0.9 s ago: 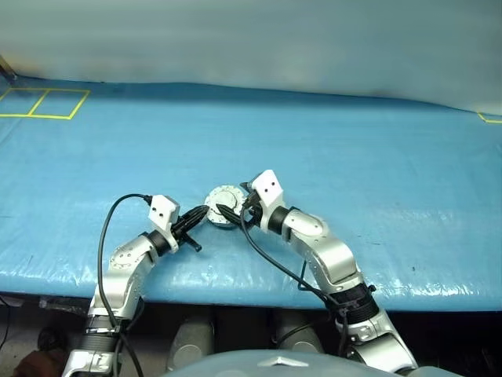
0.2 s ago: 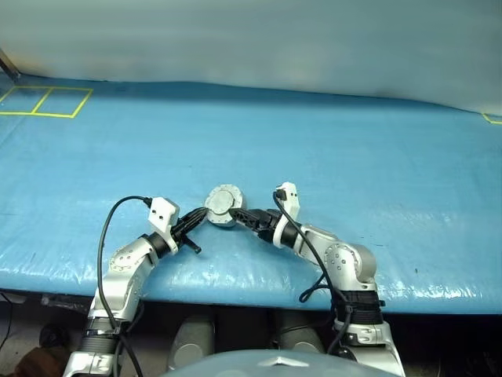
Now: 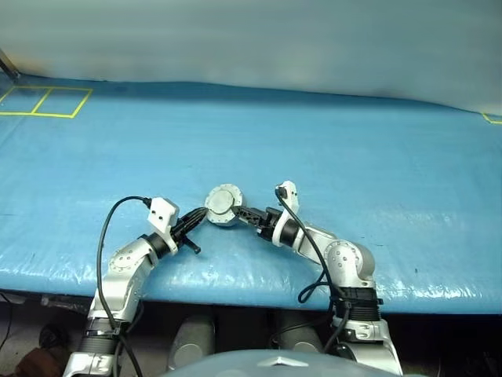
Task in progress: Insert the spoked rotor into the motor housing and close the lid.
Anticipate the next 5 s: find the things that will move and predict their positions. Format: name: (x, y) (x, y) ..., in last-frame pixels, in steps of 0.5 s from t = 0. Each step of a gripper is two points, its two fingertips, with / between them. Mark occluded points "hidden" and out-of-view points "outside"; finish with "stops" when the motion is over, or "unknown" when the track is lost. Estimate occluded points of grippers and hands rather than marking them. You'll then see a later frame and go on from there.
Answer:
round silver motor housing: (224, 204) (224, 202) (226, 172) (217, 158) (205, 174) (198, 178) (148, 178) (131, 181) (144, 177) (141, 178) (139, 178)
left gripper: (208, 209)/(205, 207) (207, 209)/(204, 209) (200, 180)/(202, 188) (200, 163)/(206, 177) (212, 158)/(213, 176) (203, 162)/(206, 180) (147, 163)/(151, 180) (121, 163)/(129, 177) (111, 123)/(78, 135) (186, 171)/(161, 162) (246, 210)/(227, 184)
right gripper: (231, 208)/(235, 215) (234, 202)/(236, 209) (241, 172)/(242, 182) (236, 158)/(238, 169) (223, 175)/(227, 185) (224, 169)/(230, 180) (240, 163)/(244, 173) (238, 167)/(242, 177) (249, 176)/(269, 170) (267, 187)/(288, 175) (281, 196)/(304, 178)

